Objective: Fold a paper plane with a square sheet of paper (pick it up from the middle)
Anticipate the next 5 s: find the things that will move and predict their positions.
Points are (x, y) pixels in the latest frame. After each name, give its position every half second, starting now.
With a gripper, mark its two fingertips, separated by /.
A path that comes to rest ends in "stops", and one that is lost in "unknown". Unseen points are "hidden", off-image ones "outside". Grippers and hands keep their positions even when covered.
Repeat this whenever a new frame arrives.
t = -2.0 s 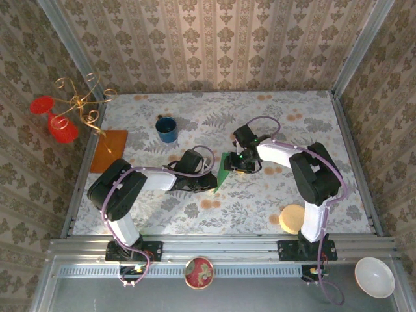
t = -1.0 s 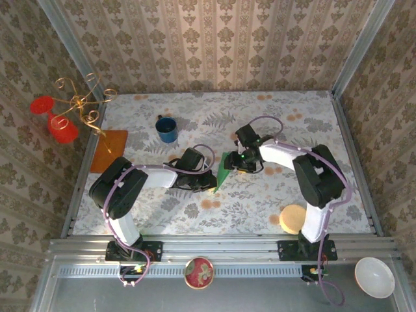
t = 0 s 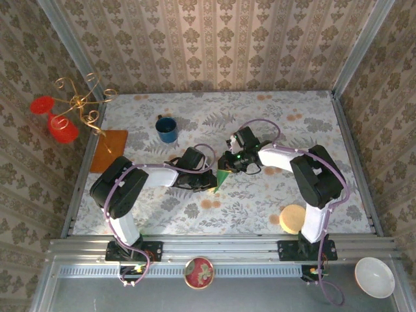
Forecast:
green folded paper: (225, 168) (225, 168) (225, 168) (225, 168) (225, 168) (225, 168) (225, 168) (225, 168) (223, 171) (220, 175) (220, 176)
robot's left gripper: (216, 186)/(217, 186) (216, 186)/(217, 186) (216, 186)/(217, 186) (216, 186)/(217, 186) (213, 181)/(215, 181) (223, 179)/(223, 179) (222, 182)/(222, 182) (216, 194)/(216, 194) (206, 189)/(206, 189) (212, 189)/(212, 189) (211, 191)/(211, 191)
robot's right gripper: (219, 167)/(223, 168) (222, 169)/(225, 170) (223, 169)/(226, 170) (225, 170)/(228, 171) (225, 171)/(228, 171) (226, 171)/(228, 171) (227, 171)/(228, 171) (227, 171)/(227, 172) (224, 176)/(225, 177) (221, 179)/(222, 179) (220, 175)/(221, 176)

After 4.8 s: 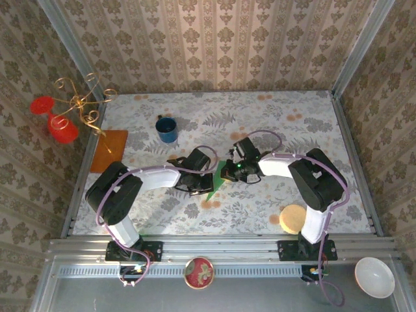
green folded paper: (220, 175) (220, 176) (220, 175) (221, 174) (222, 174) (221, 174) (221, 174) (221, 174) (220, 174) (216, 173) (197, 172)
robot's left gripper: (211, 190)/(211, 190) (211, 191)/(211, 191) (208, 190)/(208, 190) (214, 187)/(214, 187) (213, 188)/(213, 188) (212, 187)/(213, 187) (184, 172)/(195, 167) (163, 180)/(180, 173) (162, 181)/(180, 174) (159, 180)/(176, 171) (161, 176)/(177, 168)
robot's right gripper: (222, 176)/(223, 176) (220, 179)/(221, 179) (221, 177)/(222, 177) (222, 177)/(222, 177) (228, 164)/(229, 164) (241, 151)/(243, 152) (231, 163)/(244, 166) (218, 173)/(232, 178) (224, 176)/(232, 179) (223, 170)/(223, 170) (206, 170)/(206, 170)

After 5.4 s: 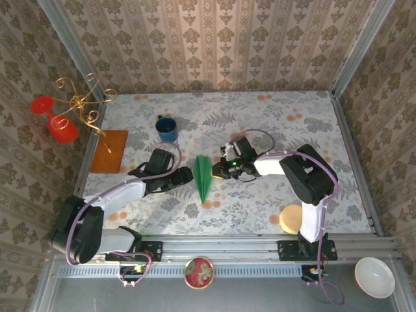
green folded paper: (203, 175) (203, 176) (204, 172) (205, 175) (207, 174) (208, 175) (208, 175) (208, 175) (208, 174) (210, 162) (212, 146)
robot's left gripper: (177, 182)/(190, 176) (194, 174)/(196, 173) (189, 173)/(189, 172) (186, 180)/(190, 178) (196, 180)/(203, 178) (201, 182)/(208, 180) (206, 184)/(215, 183) (204, 185)/(211, 184) (206, 183)/(208, 183) (207, 164)/(208, 164) (211, 152)/(212, 152)
robot's right gripper: (211, 174)/(212, 174) (212, 174)/(212, 174) (219, 171)/(219, 172) (219, 173)/(219, 174) (218, 173)/(219, 173) (218, 173)/(219, 173) (218, 173)/(219, 173) (218, 173)/(219, 173) (217, 173)/(221, 174) (233, 159)/(239, 162) (242, 162)/(251, 166)

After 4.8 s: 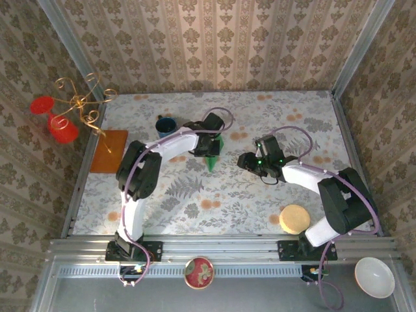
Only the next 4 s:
green folded paper: (212, 147) (213, 144) (213, 142) (214, 136) (214, 133) stops
robot's left gripper: (210, 153)/(211, 153) (209, 153)/(213, 153) (207, 153)/(215, 154) (208, 144)/(216, 144) (207, 135)/(218, 135) (151, 145)/(173, 140) (108, 167)/(130, 157) (113, 160)/(136, 155) (124, 154)/(146, 152)
robot's right gripper: (240, 162)/(249, 165) (243, 164)/(252, 168) (243, 164)/(252, 168) (243, 164)/(252, 168) (244, 158)/(254, 162) (269, 138)/(292, 144) (286, 153)/(310, 157) (285, 144)/(309, 147) (282, 144)/(305, 146)

